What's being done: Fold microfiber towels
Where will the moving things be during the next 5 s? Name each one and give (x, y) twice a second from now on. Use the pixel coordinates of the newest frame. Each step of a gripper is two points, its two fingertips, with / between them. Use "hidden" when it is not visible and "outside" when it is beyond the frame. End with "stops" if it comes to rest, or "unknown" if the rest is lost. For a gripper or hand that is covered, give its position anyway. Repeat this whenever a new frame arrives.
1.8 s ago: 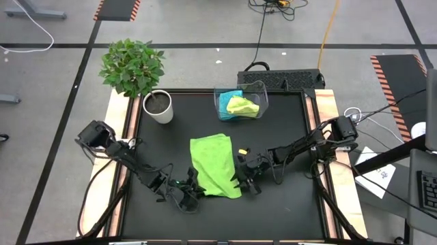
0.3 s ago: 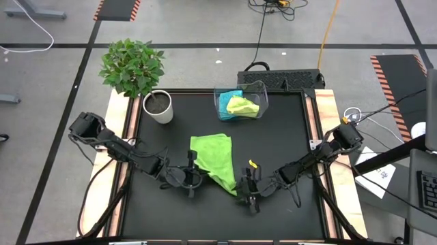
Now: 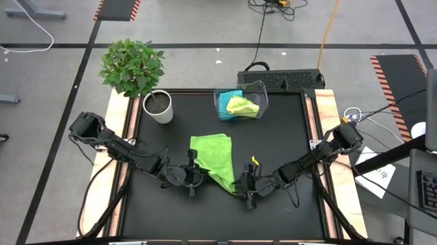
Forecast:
green microfiber towel: (214, 161) (215, 160) (214, 159) (213, 159) (214, 160) (215, 160) (214, 158) (214, 157) (212, 156) (213, 152) (214, 152)
left gripper: (210, 170)/(209, 171) (211, 167)/(210, 168) (211, 166)/(210, 168) (208, 170)/(207, 171) (203, 176)/(203, 178) (203, 174)/(202, 176) (202, 164)/(201, 165) (199, 158)/(199, 159) (194, 155)/(194, 157) (192, 149)/(193, 152) (190, 148)/(194, 161)
right gripper: (231, 184)/(232, 194) (233, 188)/(234, 197) (231, 185)/(229, 194) (230, 182)/(228, 187) (237, 172)/(236, 175) (232, 160)/(233, 162) (229, 143)/(230, 148) (229, 138)/(231, 149) (225, 140)/(226, 145) (228, 137)/(229, 140) (224, 135)/(226, 143)

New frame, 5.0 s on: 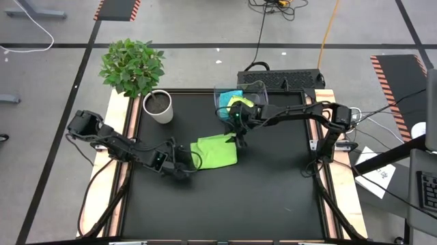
green microfiber towel: (214, 152) (213, 152) (212, 152) (212, 152) (212, 152) (212, 152) (212, 153) (212, 153) (212, 153) (212, 157) (211, 162)
left gripper: (190, 148)/(194, 161) (190, 146)/(194, 157) (198, 143)/(200, 147) (198, 140)/(199, 143) (198, 139)/(200, 143) (197, 140)/(198, 142) (198, 140)/(198, 142) (199, 141)/(199, 143) (201, 141)/(201, 143) (198, 149)/(197, 150) (198, 155)/(197, 156)
right gripper: (224, 134)/(226, 142) (218, 148)/(221, 157) (219, 148)/(221, 155) (219, 146)/(221, 153) (219, 145)/(221, 152) (219, 145)/(221, 152) (219, 145)/(221, 152) (219, 145)/(220, 152) (219, 146)/(220, 152) (218, 148)/(220, 156) (217, 154)/(219, 162)

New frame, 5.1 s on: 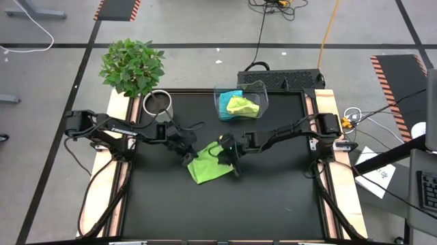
left gripper: (198, 156)/(197, 157) (202, 163)/(201, 164) (198, 164)/(197, 165) (192, 161)/(191, 163) (189, 160)/(187, 162) (187, 160)/(185, 162) (184, 157)/(181, 161) (192, 156)/(189, 160) (202, 157)/(200, 159) (206, 158)/(204, 160) (207, 160)/(206, 162)
right gripper: (217, 156)/(218, 163) (214, 160)/(216, 167) (216, 160)/(217, 168) (216, 160)/(217, 168) (216, 160)/(217, 168) (217, 160)/(218, 169) (218, 162)/(219, 170) (220, 155)/(219, 166) (221, 146)/(219, 160) (226, 149)/(225, 159) (233, 156)/(233, 161)

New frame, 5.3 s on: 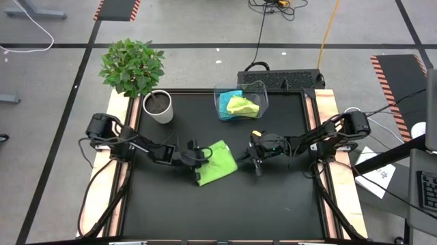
left gripper: (208, 161)/(207, 163) (206, 165)/(205, 167) (204, 170)/(203, 172) (203, 166)/(202, 168) (204, 167)/(203, 169) (203, 170)/(202, 172) (202, 172)/(201, 174) (200, 174)/(199, 179) (197, 175)/(199, 182) stops
right gripper: (237, 159)/(238, 161) (232, 159)/(233, 161) (227, 159)/(228, 161) (229, 168)/(230, 170) (229, 170)/(229, 172) (229, 170)/(230, 172) (231, 173)/(232, 175) (233, 177)/(235, 182) stops

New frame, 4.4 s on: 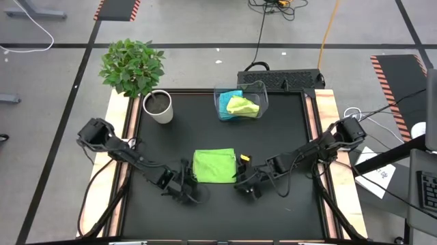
green microfiber towel: (214, 166) (215, 166) (215, 165) (215, 164) (215, 163) (216, 166) (217, 169) (219, 174) (223, 162) (225, 152) (225, 163)
left gripper: (195, 175)/(199, 184) (198, 176)/(200, 183) (200, 178)/(201, 183) (202, 177)/(203, 181) (204, 176)/(204, 180) (204, 178)/(205, 181) (203, 177)/(204, 179) (202, 174)/(202, 176) (206, 163)/(206, 165) (208, 159)/(208, 161) (208, 169)/(208, 171)
right gripper: (231, 176)/(235, 186) (231, 175)/(234, 184) (230, 173)/(232, 183) (230, 172)/(231, 181) (228, 171)/(229, 180) (230, 174)/(229, 181) (233, 175)/(233, 180) (237, 177)/(237, 179) (240, 167)/(240, 170) (241, 158)/(241, 161) (242, 167)/(242, 172)

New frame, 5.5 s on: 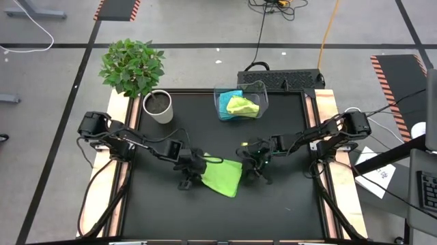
green microfiber towel: (222, 174) (221, 172) (220, 169) (219, 166) (219, 163) (218, 160) (217, 158) stops
left gripper: (201, 177)/(201, 179) (204, 168)/(203, 170) (206, 159)/(205, 161) (207, 154)/(206, 156) (206, 155)/(204, 157) (205, 156)/(203, 158) (204, 154)/(202, 156) (203, 151)/(202, 153) (205, 146)/(204, 148) (205, 148)/(203, 153) (202, 148)/(202, 155)
right gripper: (242, 169)/(246, 179) (237, 167)/(243, 176) (232, 165)/(239, 174) (229, 163)/(237, 171) (229, 159)/(236, 167) (230, 157)/(235, 165) (230, 159)/(234, 164) stops

